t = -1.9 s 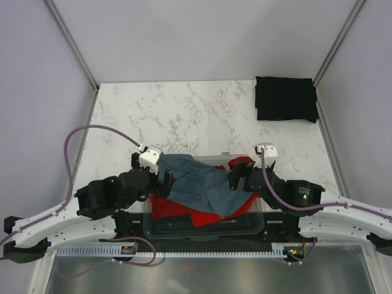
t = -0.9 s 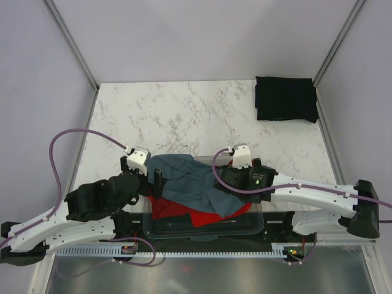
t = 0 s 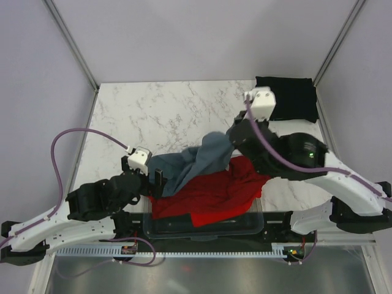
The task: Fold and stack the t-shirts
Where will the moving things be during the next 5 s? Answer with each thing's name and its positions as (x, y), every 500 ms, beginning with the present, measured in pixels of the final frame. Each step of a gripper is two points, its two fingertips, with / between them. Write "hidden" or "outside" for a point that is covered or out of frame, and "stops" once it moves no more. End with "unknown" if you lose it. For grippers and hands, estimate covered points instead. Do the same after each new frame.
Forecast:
blue-grey t-shirt: (199, 160) (324, 123) (311, 156) (295, 179) (277, 188) (268, 196) (266, 197) (265, 196) (265, 196) (265, 196) (279, 189)
clear plastic bin: (204, 196) (204, 196) (204, 195) (198, 174) (168, 131) (144, 123) (137, 121) (136, 121) (126, 120) (107, 121) (109, 120)
dark red t-shirt: (212, 190) (212, 190) (212, 189) (204, 168) (168, 125) (143, 115) (136, 113) (136, 113) (128, 111) (110, 110) (112, 111)
bright red t-shirt: (201, 195) (201, 195) (201, 193) (192, 173) (159, 131) (135, 125) (127, 123) (125, 123) (114, 126) (97, 127) (98, 127)
robot's left gripper: (146, 170)/(167, 178) (144, 170)/(166, 177) (137, 169)/(156, 167) (148, 159)/(148, 159) (116, 140)/(116, 140) (93, 139)/(93, 139) (92, 156)/(91, 139) (150, 113)/(166, 106) (169, 125)/(184, 124) (145, 118)/(161, 114) (137, 150)/(153, 145)
robot's right gripper: (238, 126)/(238, 126) outside (339, 93)/(339, 93) (306, 116)/(307, 116) (250, 138)/(250, 138) (227, 154)/(227, 154) (225, 161)/(225, 161) (234, 160)/(235, 160) (248, 163)/(248, 163) (239, 155)/(239, 155) (292, 134)/(314, 143)

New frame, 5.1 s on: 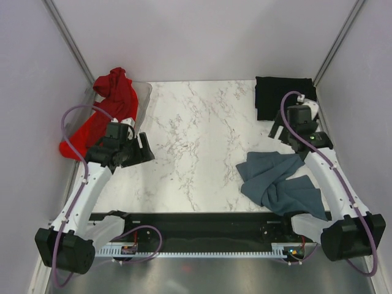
blue-grey t-shirt: (283, 187) (283, 189) (283, 192) (282, 192) (246, 165) (227, 145) (225, 157) (225, 156) (210, 142) (163, 101) (215, 154)
robot's left gripper: (137, 161)/(153, 156) (134, 160)/(150, 156) (133, 159)/(149, 155) (133, 159)/(149, 155) (131, 159)/(148, 155) (132, 160)/(149, 156) (162, 164)/(176, 160) (181, 149)/(185, 148) (171, 95)/(171, 95) (128, 28)/(128, 28) (246, 115)/(246, 115)
robot's right gripper: (275, 133)/(296, 140) (227, 158)/(245, 159) (231, 165)/(242, 165) (236, 165)/(236, 165) (190, 80)/(190, 80) (274, 102)/(274, 102) (262, 128)/(262, 128) (261, 137)/(261, 137) (268, 116)/(268, 116) (269, 116)/(269, 116) (267, 148)/(267, 148)

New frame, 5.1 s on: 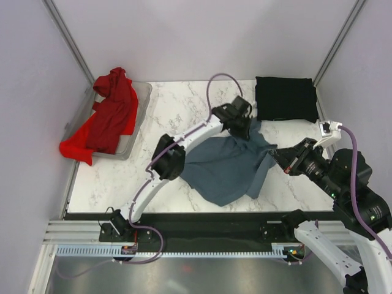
blue-grey t-shirt: (225, 165) (224, 166) (226, 160) (229, 154) (228, 155) (227, 155) (225, 156) (224, 163) (225, 174) (229, 189) (216, 178)
robot's left gripper: (248, 138)/(248, 138) (225, 123)/(242, 129) (168, 178)/(180, 178) (175, 189)/(186, 188) (182, 190)/(192, 190) (190, 186)/(197, 186) (193, 184)/(193, 184) (166, 149)/(166, 149) (125, 143)/(125, 143) (105, 141)/(105, 141) (150, 108)/(150, 108)
robot's right gripper: (270, 150)/(270, 150) (269, 143)/(269, 143) (287, 128)/(287, 128) (289, 102)/(289, 102) (286, 107)/(286, 107) (284, 114)/(284, 114) (285, 121)/(285, 121) (308, 115)/(308, 115) (381, 142)/(381, 142) outside (281, 72)/(281, 72)

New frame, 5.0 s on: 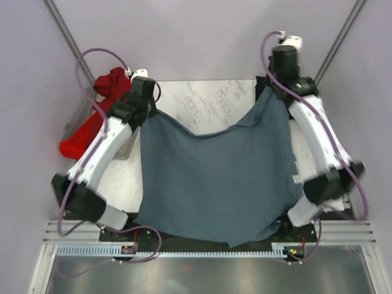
blue-grey t-shirt: (216, 178) (208, 168) (208, 168) (212, 162) (213, 155) (213, 153) (213, 153) (213, 153) (212, 153) (212, 152) (210, 148)
robot's left gripper: (149, 109)/(149, 109) (135, 126)/(153, 121) (144, 160)/(161, 155) (155, 152)/(170, 147) (156, 134)/(171, 128) (132, 166)/(147, 156) (133, 195)/(144, 183) (139, 185)/(139, 185) (142, 177)/(142, 177) (143, 175)/(143, 175) (139, 164)/(139, 164)
robot's right gripper: (275, 76)/(275, 76) (253, 96)/(274, 98) (244, 138)/(262, 140) (244, 133)/(261, 137) (241, 116)/(257, 121) (257, 131)/(276, 139) (265, 173)/(283, 184) (260, 182)/(279, 194) (246, 197)/(264, 205) (253, 200)/(253, 200) (256, 178)/(256, 178)

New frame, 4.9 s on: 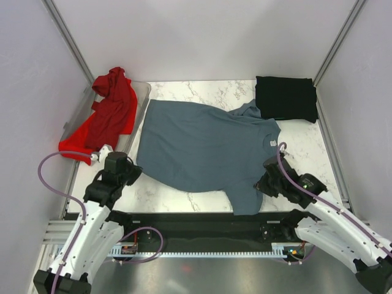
blue-grey t-shirt: (211, 151) (207, 139) (208, 133) (209, 131) (209, 131) (209, 131) (211, 129) (215, 133) (223, 152) (223, 140) (230, 90)
clear plastic bin: (107, 119) (107, 119) (107, 119) (107, 119) (106, 118) (106, 118) (104, 114) (103, 110) stops
dark red t-shirt: (111, 111) (111, 111) (111, 111) (111, 111) (110, 109) (110, 109) (107, 105) (105, 102) stops
robot's left gripper: (140, 168)/(140, 168) (139, 152)/(139, 152) (142, 142)/(142, 142) (141, 128)/(155, 122) (136, 157)/(152, 149) (139, 162)/(153, 152) (146, 151)/(148, 150) (138, 132)/(138, 132) (135, 169)/(135, 169) (138, 151)/(138, 151) (125, 91)/(125, 91)
robot's right gripper: (255, 187)/(255, 187) (259, 155)/(259, 155) (263, 145)/(263, 145) (260, 129)/(261, 130) (267, 150)/(284, 160) (271, 159)/(279, 166) (277, 159)/(277, 159) (293, 134)/(293, 135) (290, 180)/(290, 180) (286, 149)/(286, 150) (308, 92)/(309, 93)

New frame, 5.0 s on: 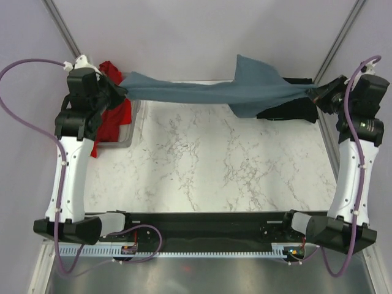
blue-grey t-shirt: (230, 89) (214, 146) (213, 161) (211, 165) stops
robot's left gripper: (125, 91)/(125, 91) (137, 175)/(137, 175) (131, 185)/(138, 174) (124, 183)/(136, 165) (134, 174)/(148, 161) (136, 172)/(150, 160) (133, 168)/(149, 158) (133, 165)/(149, 157) (132, 165)/(149, 156) (133, 164)/(149, 156) (133, 159)/(149, 151)
robot's right gripper: (308, 92)/(309, 93) (283, 167)/(283, 168) (275, 176)/(283, 192) (288, 151)/(302, 168) (257, 166)/(272, 179) (261, 185)/(275, 198) (260, 155)/(275, 169) (238, 108)/(256, 113) (235, 103)/(251, 106) (244, 105)/(248, 105) (246, 110)/(246, 110)

